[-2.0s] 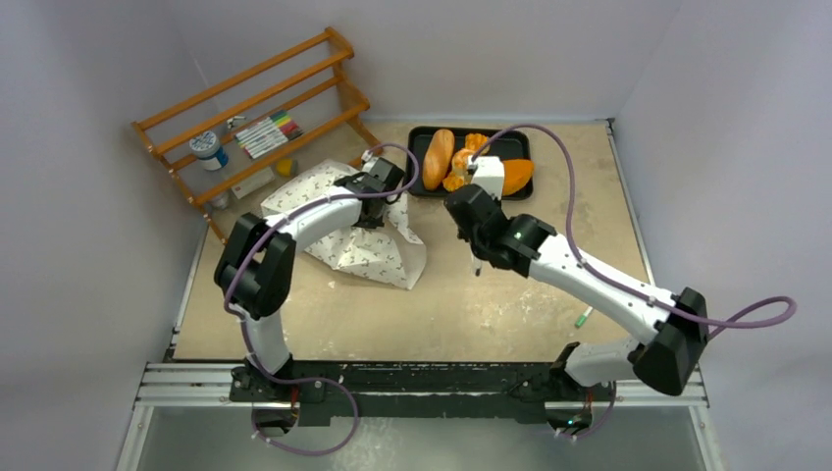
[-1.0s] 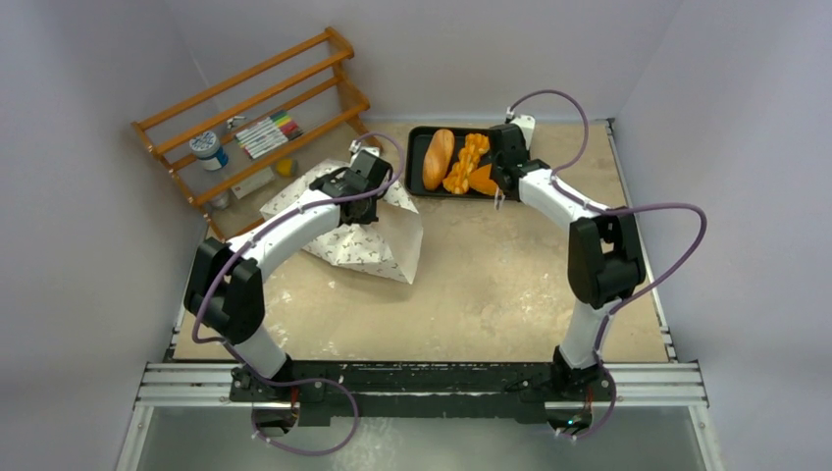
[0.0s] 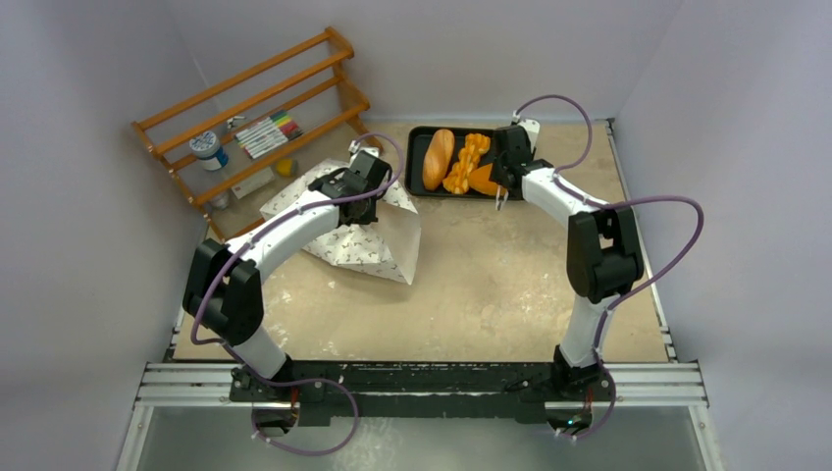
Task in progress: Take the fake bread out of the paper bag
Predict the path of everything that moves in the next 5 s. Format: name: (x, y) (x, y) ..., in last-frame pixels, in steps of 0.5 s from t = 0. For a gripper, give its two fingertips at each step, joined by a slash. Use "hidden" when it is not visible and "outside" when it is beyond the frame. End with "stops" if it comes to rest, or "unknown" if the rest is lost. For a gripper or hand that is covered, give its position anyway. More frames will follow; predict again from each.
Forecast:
metal tongs: (501, 176) (501, 176) (502, 176) (499, 179) (495, 184) (492, 189) (484, 194) (468, 214) (462, 252) (452, 283) (442, 283)
robot's right gripper: (501, 174)/(515, 177) (500, 174)/(515, 178) (500, 173)/(515, 177) (495, 172)/(511, 175) (493, 182)/(508, 185) (484, 189)/(500, 192) (481, 199)/(495, 200) (454, 209)/(468, 207) (457, 249)/(469, 244) (435, 289)/(445, 282) (430, 287)/(439, 280)

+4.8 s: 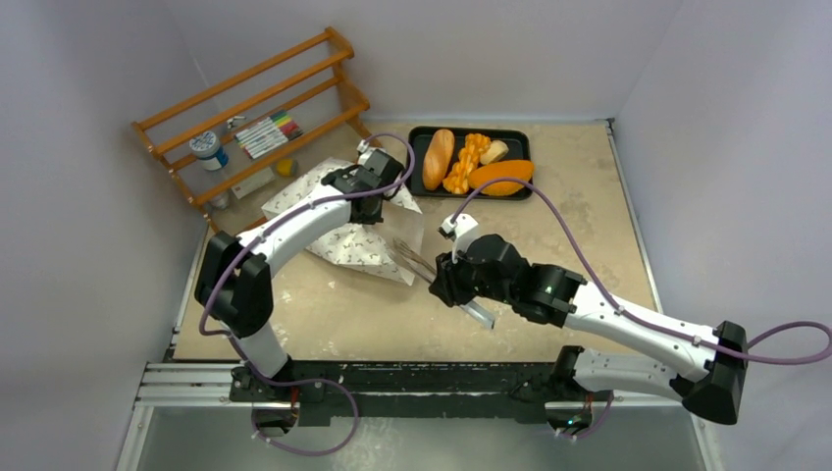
patterned paper bag: (347, 220) (346, 221) (343, 222) (338, 224) (331, 230) (329, 233) stops
metal tongs: (442, 284) (442, 281) (425, 279) (400, 280) (389, 281) (387, 284) (384, 286) (376, 283) (369, 285) (362, 288) (363, 290)
striped croissant: hidden hidden hidden (349, 244) (346, 249) (347, 251) (350, 254) (349, 254) (346, 254) stops
robot's left gripper: (361, 217)/(363, 218) (356, 222)/(357, 222) (355, 223)/(356, 223) (341, 227)/(342, 227) (336, 237)/(337, 237) (337, 245)/(338, 245) (350, 245)/(351, 245) (349, 244)/(350, 244) (346, 248)/(347, 248) (336, 250)/(337, 250) (332, 250)/(333, 250)
robot's right gripper: (431, 287)/(440, 280) (430, 285)/(439, 278) (417, 285)/(425, 279) (395, 287)/(403, 283) (383, 285)/(392, 279) (377, 289)/(387, 282) (372, 295)/(383, 287) (366, 293)/(380, 285) (364, 295)/(380, 287) (355, 295)/(372, 288) (358, 293)/(361, 292)

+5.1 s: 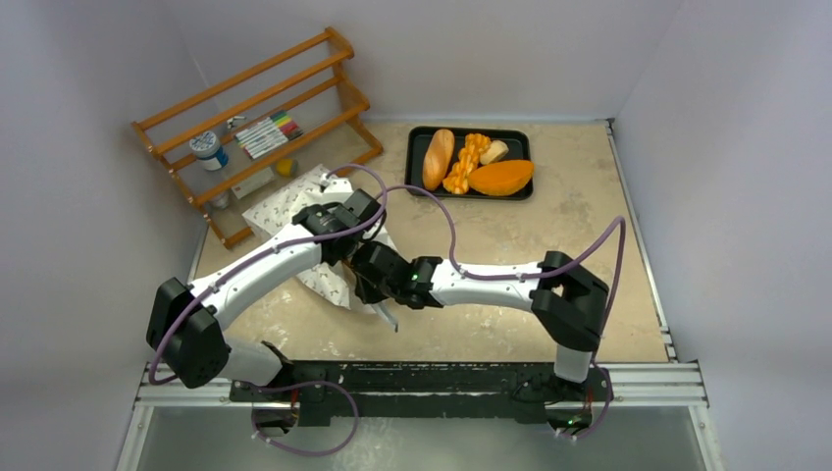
patterned paper bag: (325, 235) (331, 235) (336, 236) (341, 237) (344, 236) (344, 233) (348, 230) (349, 231) (344, 228) (338, 233) (338, 233)
metal tongs: (364, 290) (386, 295) (409, 298) (430, 294) (452, 291) (465, 287) (474, 285) (479, 262) (474, 217) (477, 188) (471, 190)
striped croissant: (343, 260) (360, 261) (376, 259) (392, 252) (410, 242) (417, 238) (425, 232) (440, 196) (460, 157) (472, 149) (464, 152)
robot's left gripper: (333, 251)/(334, 251) (352, 249)/(353, 249) (359, 244)/(360, 244) (358, 246)/(359, 246) (360, 249)/(362, 249) (363, 236)/(364, 236) (366, 234)/(367, 234) (363, 240)/(363, 240) (352, 232)/(353, 231) (349, 239)/(350, 239) (349, 240)/(350, 240)
robot's right gripper: (360, 294)/(364, 292) (380, 301)/(386, 298) (407, 302)/(414, 299) (425, 294)/(433, 291) (449, 287)/(456, 284) (459, 286)/(467, 283) (467, 282)/(475, 279) (470, 265)/(479, 264) (470, 209)/(479, 209) (474, 186)/(481, 187) (464, 188)/(474, 190)

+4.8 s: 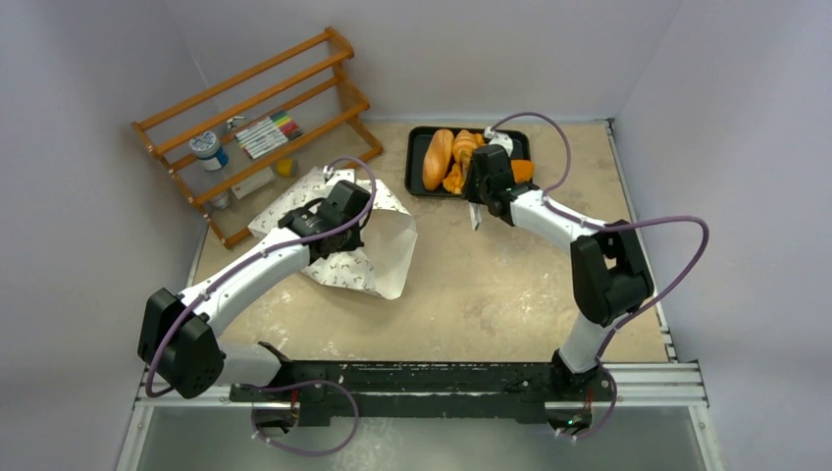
metal tongs: (471, 190) (471, 190) (472, 193) (473, 194) (474, 194) (474, 200) (463, 231) (455, 272) (450, 277) (437, 272) (420, 266)
robot's left gripper: (349, 240)/(350, 240) (349, 240)/(350, 240) (349, 240)/(350, 240) (349, 240)/(350, 240) (349, 240)/(350, 240) (352, 242)/(352, 242) (358, 236)/(359, 236) (362, 228)/(363, 228) (360, 227)/(361, 227) (354, 218)/(355, 218) (340, 232)/(341, 232)
robot's right gripper: (466, 189)/(475, 190) (463, 189)/(475, 191) (466, 194)/(479, 196) (464, 194)/(480, 197) (466, 194)/(482, 197) (470, 194)/(483, 195) (454, 231)/(466, 228) (445, 277)/(454, 272) (442, 280)/(450, 276) (426, 277)/(433, 273) (412, 268)/(419, 264)

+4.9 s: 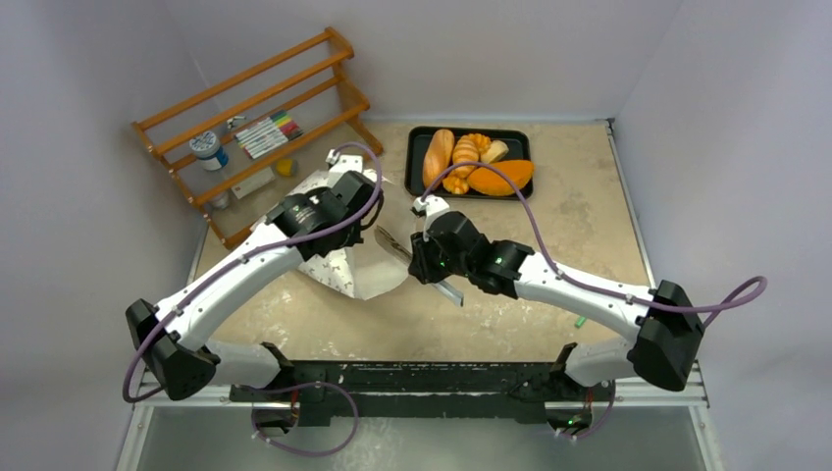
patterned paper bag: (337, 234) (328, 238) (321, 245) (323, 243) (324, 241) (321, 243) (314, 246) (309, 249) (306, 253) (303, 257) (293, 262)
metal tongs: (420, 265) (417, 273) (402, 275) (384, 277) (371, 279) (356, 274) (346, 270) hidden hidden hidden hidden
robot's left gripper: (344, 230)/(345, 230) (323, 241)/(324, 240) (325, 256)/(326, 255) (340, 256)/(341, 256) (340, 251)/(341, 251) (338, 250)/(339, 250) (329, 253)/(330, 253) (328, 256)/(329, 256) (327, 259)/(329, 258) (330, 261)/(332, 261) (332, 264)/(333, 264)
robot's right gripper: (411, 268)/(418, 265) (412, 276)/(418, 274) (393, 277)/(399, 274) (370, 284)/(377, 280) (365, 280)/(371, 277) (355, 271)/(362, 268) (349, 266)/(358, 262) (346, 266)/(357, 261) (337, 269)/(348, 263) (331, 266)/(343, 260) (318, 270)/(323, 267)

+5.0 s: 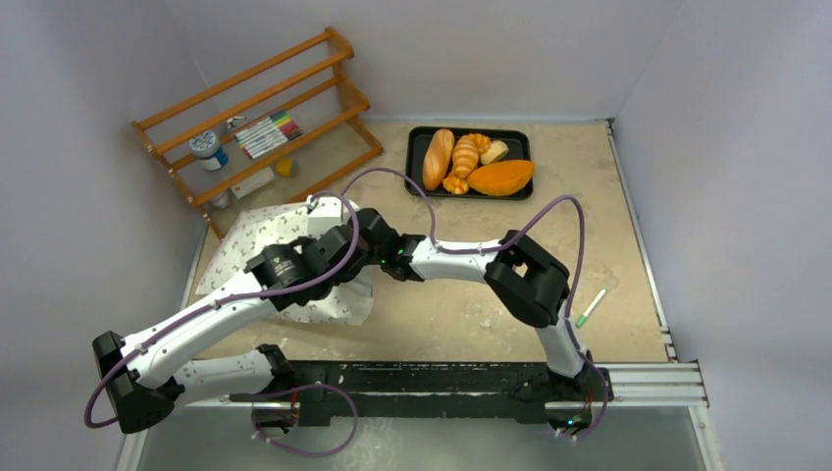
patterned paper bag: (293, 263) (299, 261) (307, 258) (312, 255) (319, 249) (326, 244) (328, 243) (327, 244) (325, 247) stops
metal tongs: hidden (360, 264) (393, 271) (423, 276) (446, 278) (464, 272) (468, 258) (464, 226) (478, 183) (504, 158) (516, 154)
thick orange bread slice: hidden hidden hidden (365, 251) (391, 235) (417, 222) (427, 203) (428, 165) (464, 126) (503, 112) (520, 116)
robot's left gripper: (332, 265)/(333, 265) (329, 265)/(330, 265) (329, 263)/(330, 263) (333, 260)/(334, 260) (341, 252)/(343, 252) (352, 234)/(353, 234) (349, 231)/(350, 231) (346, 237)/(347, 236) (345, 238)/(346, 238) stops
robot's right gripper: (319, 270)/(323, 268) (341, 268)/(344, 267) (377, 267)/(380, 265) (412, 278)/(416, 276) (438, 279)/(441, 277) (456, 274)/(460, 272) (462, 259)/(466, 258) (453, 223)/(458, 223) (473, 182)/(477, 182) (498, 156)/(502, 158) (515, 152)/(518, 154)

